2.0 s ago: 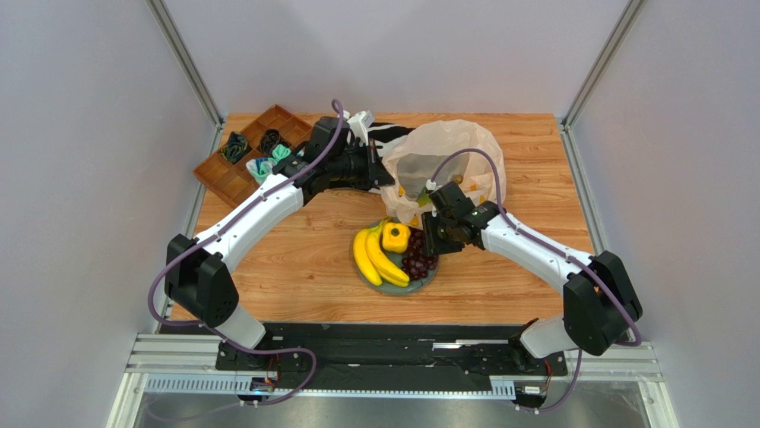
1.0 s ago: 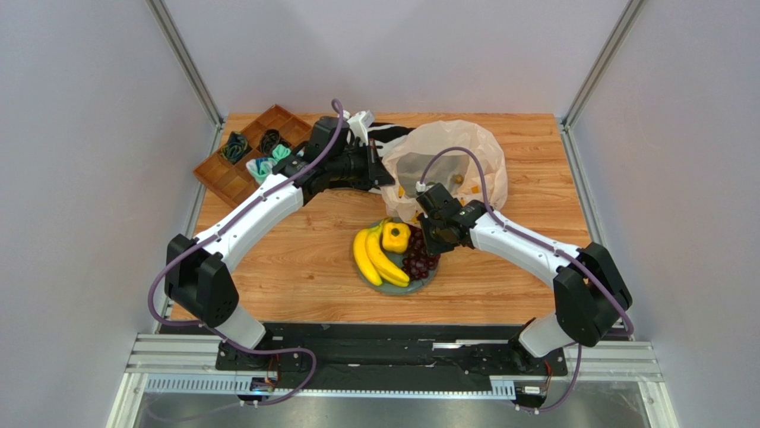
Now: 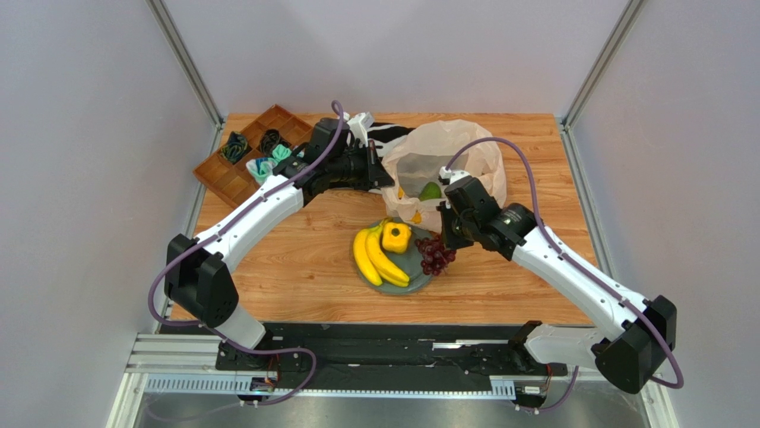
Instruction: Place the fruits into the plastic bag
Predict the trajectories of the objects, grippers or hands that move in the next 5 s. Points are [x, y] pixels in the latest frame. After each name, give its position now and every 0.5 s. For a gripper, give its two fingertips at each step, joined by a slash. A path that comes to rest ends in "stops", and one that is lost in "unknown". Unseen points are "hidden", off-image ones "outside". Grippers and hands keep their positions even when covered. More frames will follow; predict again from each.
bunch of dark red grapes: [435, 253] [445, 239] [427, 177] [413, 165] [417, 167] [424, 193] [428, 195] [443, 194] [446, 196] [444, 196] hidden
robot's right gripper: [443, 239]/[443, 239] [459, 215]/[459, 215] [434, 153]/[434, 153] [421, 122]/[421, 122] [420, 146]/[421, 146] [436, 182]/[436, 182] [431, 175]/[431, 175] [452, 180]/[452, 180] [454, 186]/[465, 185] [440, 181]/[457, 179] [413, 206]/[423, 203]

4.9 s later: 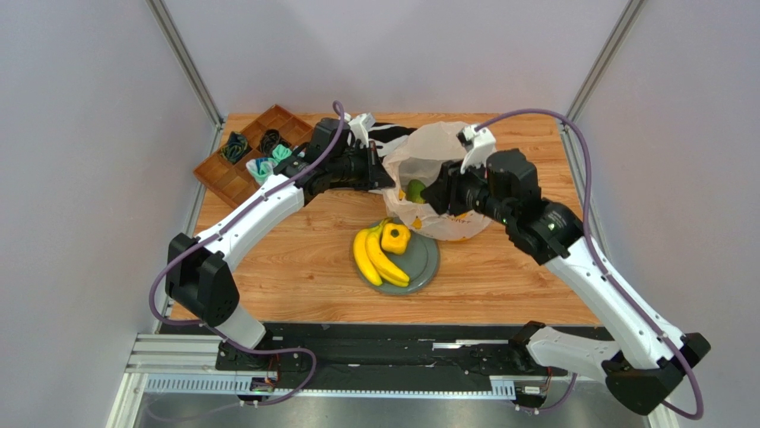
yellow bell pepper: [395, 238] [395, 239] [395, 239] [396, 239] [397, 239] [399, 236] [410, 222] [426, 189] [436, 189] [440, 198] [445, 201]
robot's right gripper: [422, 191]/[434, 188] [393, 237]/[400, 234] [392, 229]/[400, 227] [395, 230]/[402, 228] [394, 231]/[399, 229] [397, 231]/[397, 231] [414, 220]/[414, 220] [437, 161]/[437, 161] [438, 183]/[438, 183] [437, 192]/[446, 191] [431, 192]/[452, 191]

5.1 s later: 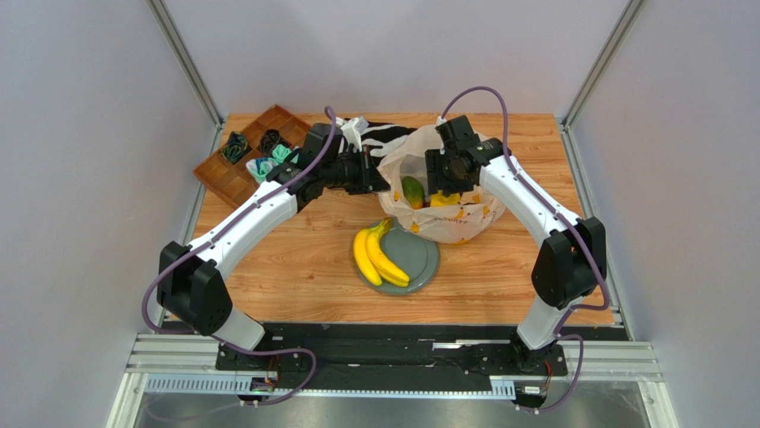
bunch of bananas: [378, 256] [378, 256] [378, 256] [378, 256] [377, 257] [372, 257] [377, 275] [418, 180] [423, 175] [427, 181] [427, 186]
robot's right gripper: [431, 192]/[452, 191] [423, 172]/[439, 167] [385, 269]/[398, 257] [382, 276]/[395, 262] [385, 271]/[388, 267] [382, 272]/[387, 266] [390, 288]/[393, 282] [430, 201]/[435, 197] [426, 181]/[432, 182] [431, 180]/[438, 183] [423, 174]/[441, 177]

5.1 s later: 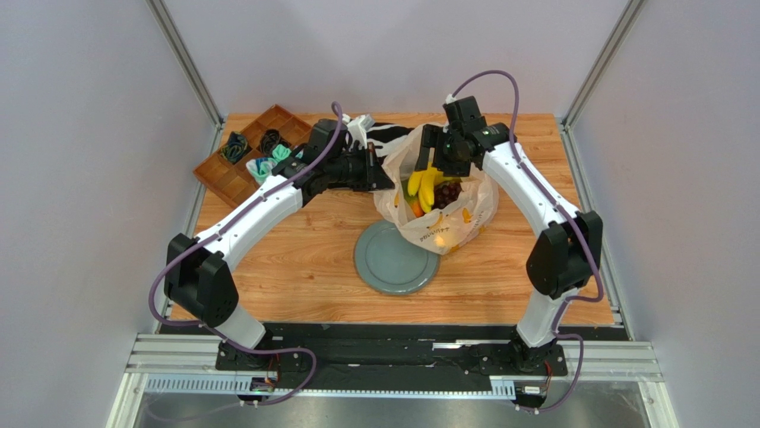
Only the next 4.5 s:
bunch of bananas: [426, 187] [425, 187] [424, 189] [423, 189] [430, 180] [451, 164] hidden [492, 214] [501, 217] [505, 218]
translucent plastic bag: [436, 189] [436, 189] [436, 189] [435, 189] [440, 184] [463, 176] [482, 213] [485, 216] stops
robot's left gripper: [394, 186]/[394, 186] [395, 186]/[395, 186] [395, 186]/[395, 186] [396, 185]/[396, 185] [398, 177]/[398, 177] [423, 121]/[423, 121] [456, 161]/[456, 161] [439, 158]/[462, 165] [342, 139]/[373, 140] [261, 172]/[297, 168]
robot's right gripper: [417, 169]/[444, 173] [437, 183]/[463, 179] [444, 192]/[466, 181] [464, 186]/[483, 175] [491, 175]/[491, 175] [557, 125]/[557, 125] [560, 178]/[560, 178] [540, 183]/[582, 192] [515, 166]/[556, 172] [528, 174]/[568, 185]

